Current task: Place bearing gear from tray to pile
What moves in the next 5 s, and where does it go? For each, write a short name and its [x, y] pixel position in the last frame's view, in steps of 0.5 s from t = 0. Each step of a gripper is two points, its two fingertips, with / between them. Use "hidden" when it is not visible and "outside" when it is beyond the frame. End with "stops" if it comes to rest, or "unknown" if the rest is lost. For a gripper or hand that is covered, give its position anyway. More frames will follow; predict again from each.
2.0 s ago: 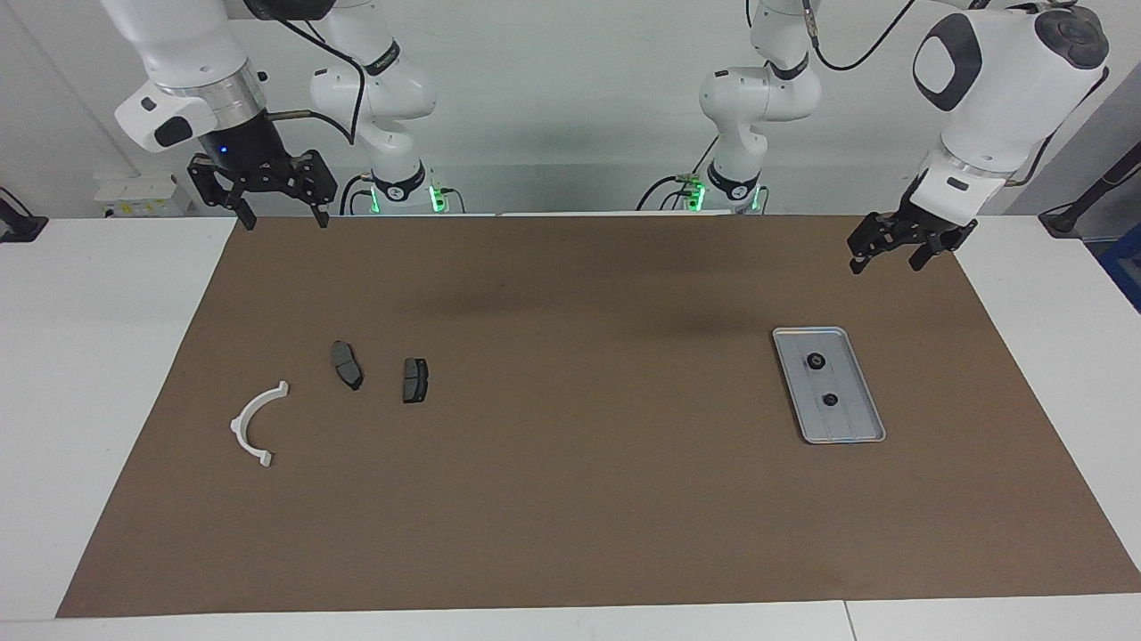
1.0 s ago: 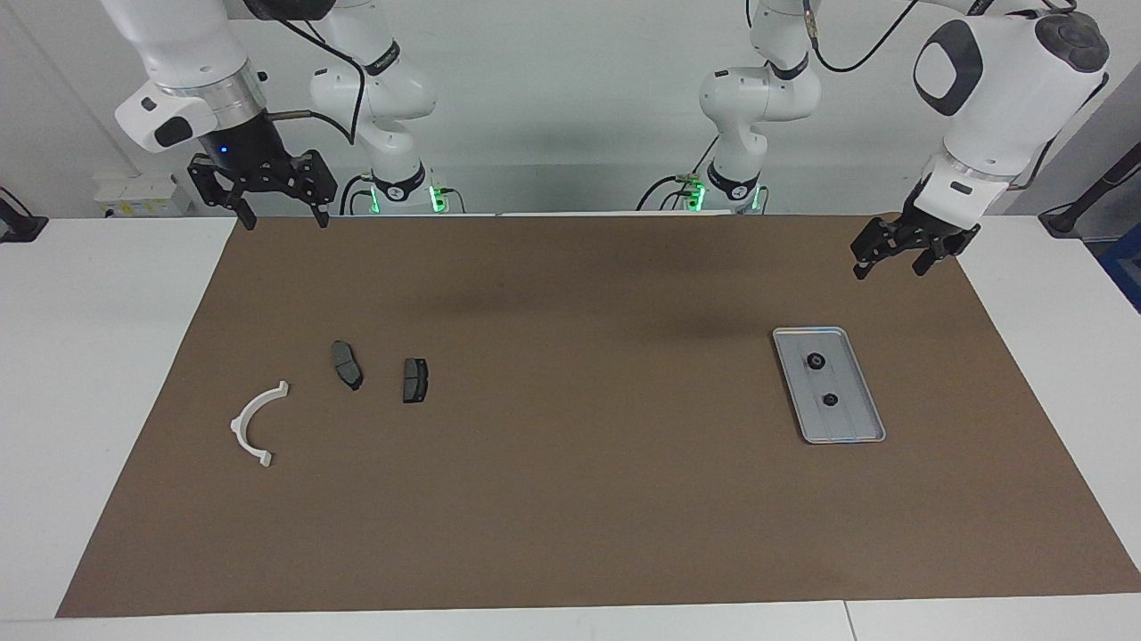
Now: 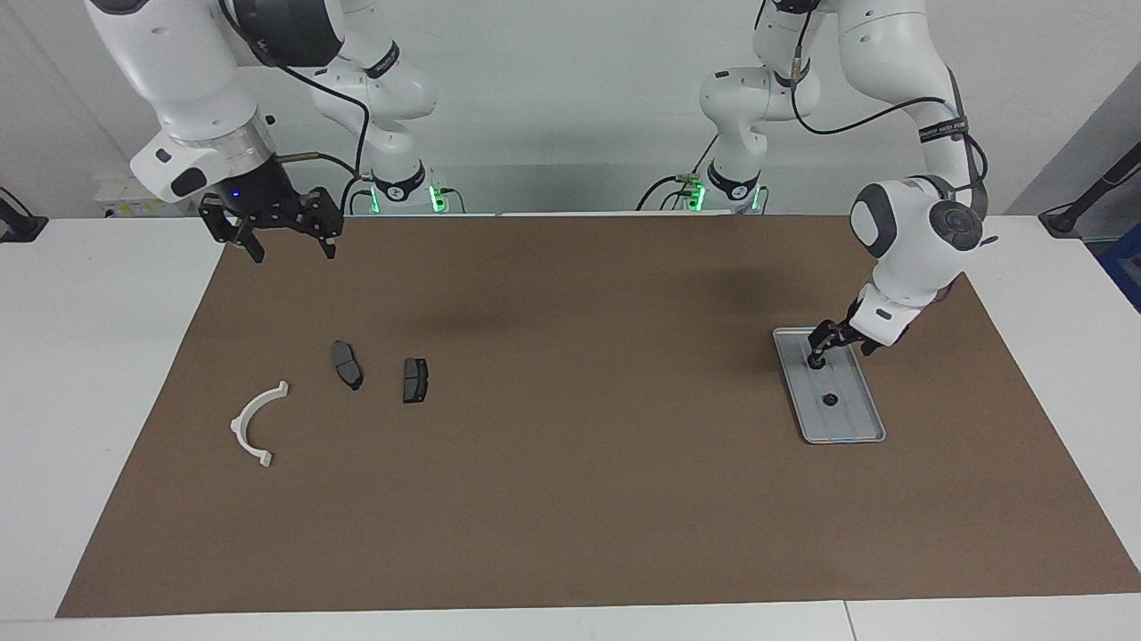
larger black bearing gear: [815, 360] [815, 360] [815, 360] [815, 360] [812, 360] [751, 369] [632, 378] [617, 381] hidden hidden [617, 377]
robot's left gripper: [818, 358]/[863, 354] [808, 367]/[846, 362] [803, 368]/[839, 363] [804, 368]/[831, 365] [809, 369]/[824, 366] [751, 377]/[766, 371] [627, 385]/[642, 378] [613, 391]/[628, 384] [609, 388]/[624, 381] [611, 393]/[639, 381] [663, 401]/[705, 381]
robot's right gripper: [262, 257]/[329, 254] [277, 305]/[343, 296] [302, 340]/[367, 330] [318, 373]/[379, 362] [327, 384]/[387, 375] [343, 382]/[402, 373] [345, 385]/[404, 377] [371, 382]/[428, 380] [378, 384]/[434, 384] [395, 382]/[451, 386] [447, 382]/[500, 393]

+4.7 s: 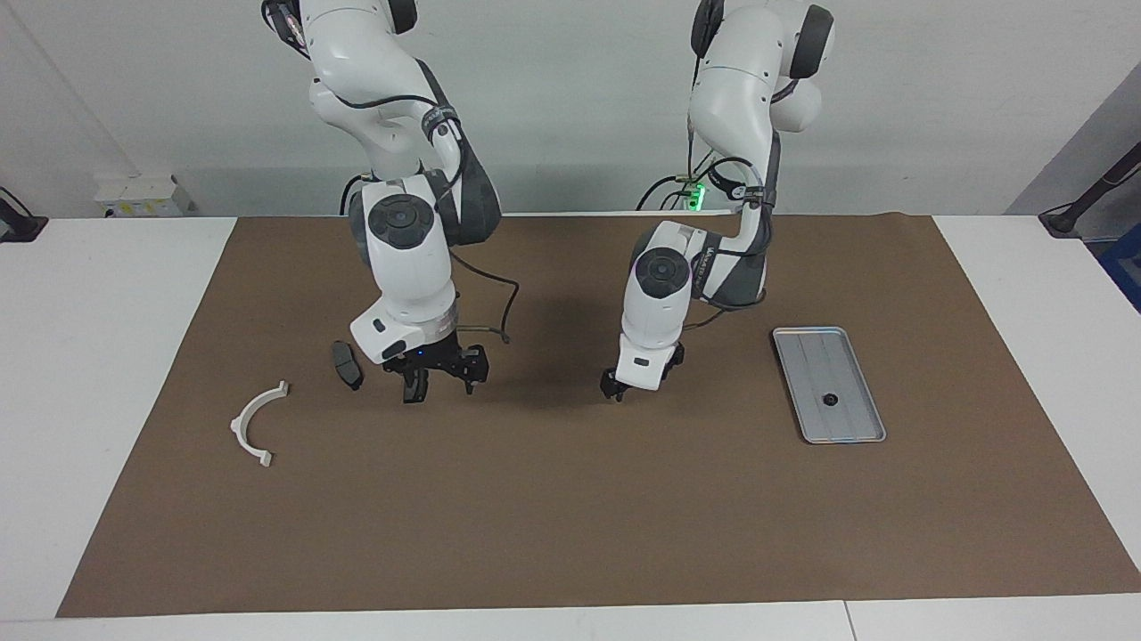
larger black bearing gear: [617, 377] [617, 377] [617, 377] [617, 377] [617, 377] [617, 377] [617, 377] [599, 389] [539, 417] [459, 441] [394, 454]
smaller black bearing gear: [829, 399] [829, 399] [829, 399] [829, 399] [829, 399] [829, 399] [829, 399] [828, 398] [807, 394] [743, 387] [612, 382]
robot's left gripper: [620, 399]/[660, 379] [732, 402]/[775, 384] [817, 405]/[860, 397] [817, 406]/[848, 402] [822, 404]/[850, 400] [818, 403]/[842, 400] [818, 403]/[842, 400] [821, 404]/[838, 402] [824, 398]/[836, 396] [729, 391]/[740, 387] [607, 388]/[618, 383]
robot's right gripper: [414, 384]/[468, 390] [486, 379]/[536, 393] [547, 372]/[594, 390] [580, 365]/[625, 382] [591, 366]/[635, 381] [597, 372]/[635, 385] [605, 377]/[629, 386] [606, 382]/[623, 388] [524, 423]/[543, 427] [445, 445]/[465, 447] [383, 455]/[404, 456]

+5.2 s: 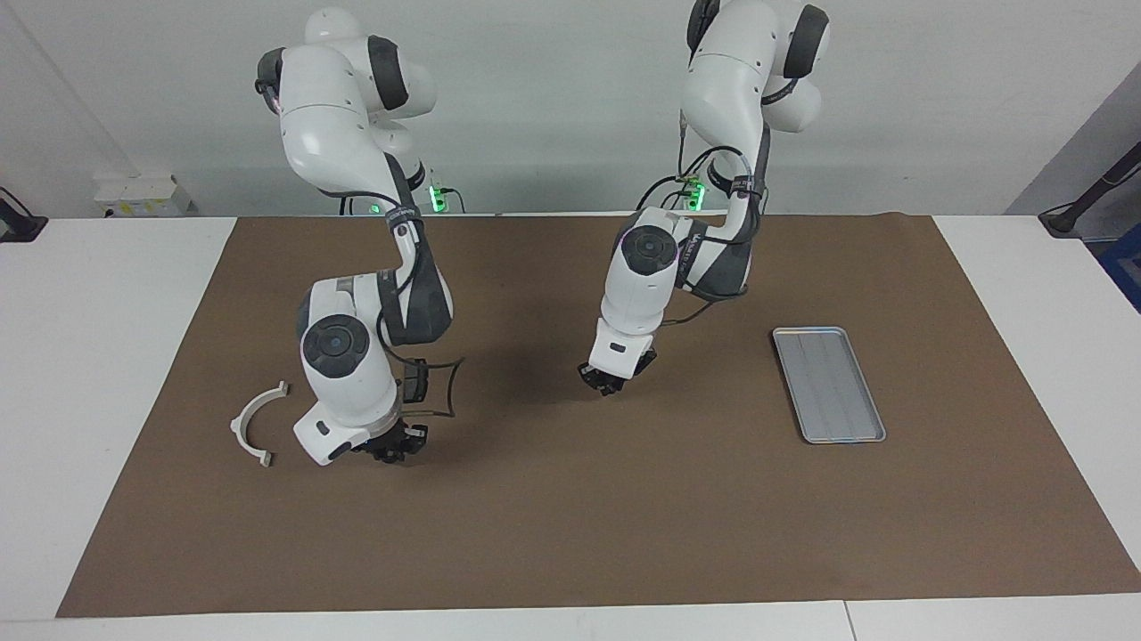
robot's left gripper: [603, 393]/[614, 389] [603, 394]/[614, 391] [601, 394]/[612, 391] [601, 394]/[612, 391] [595, 395]/[618, 388] [650, 393]/[693, 374] [810, 386]/[856, 372] [851, 329]/[902, 319] [862, 309]/[915, 303] [860, 302]/[914, 297] [858, 299]/[913, 296]
robot's right gripper: [379, 456]/[399, 456] [368, 461]/[388, 462] [365, 467]/[385, 468] [363, 467]/[389, 468] [362, 448]/[414, 450] [418, 412]/[469, 421] [530, 377]/[576, 396] [576, 373]/[621, 391] [591, 376]/[633, 391] [589, 385]/[626, 398] [598, 391]/[617, 398]

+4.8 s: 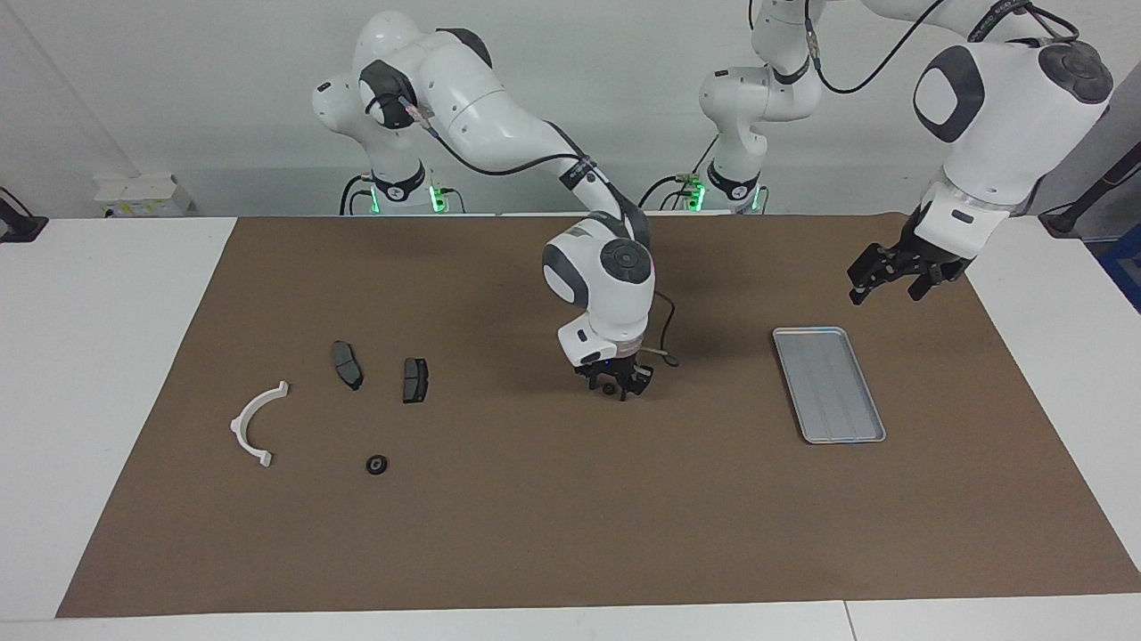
smaller black bearing gear: [608, 388] [607, 389] [549, 423] [419, 445] [350, 450] [328, 459] stops
robot's left gripper: [859, 299]/[914, 295] [857, 298]/[913, 296] [859, 298]/[915, 296] [857, 296]/[912, 294] [856, 296]/[911, 294] [857, 290]/[912, 288] [851, 288]/[905, 286] [846, 284]/[899, 282] stops
robot's right gripper: [594, 388]/[622, 398] [600, 392]/[612, 396] [542, 426]/[555, 429] [410, 451]/[424, 452] [343, 454]/[357, 454] [322, 459]/[336, 458] [315, 469]/[328, 468] [301, 467]/[341, 466] [277, 374]/[343, 370] [249, 252]/[322, 248] [259, 241]/[328, 238]

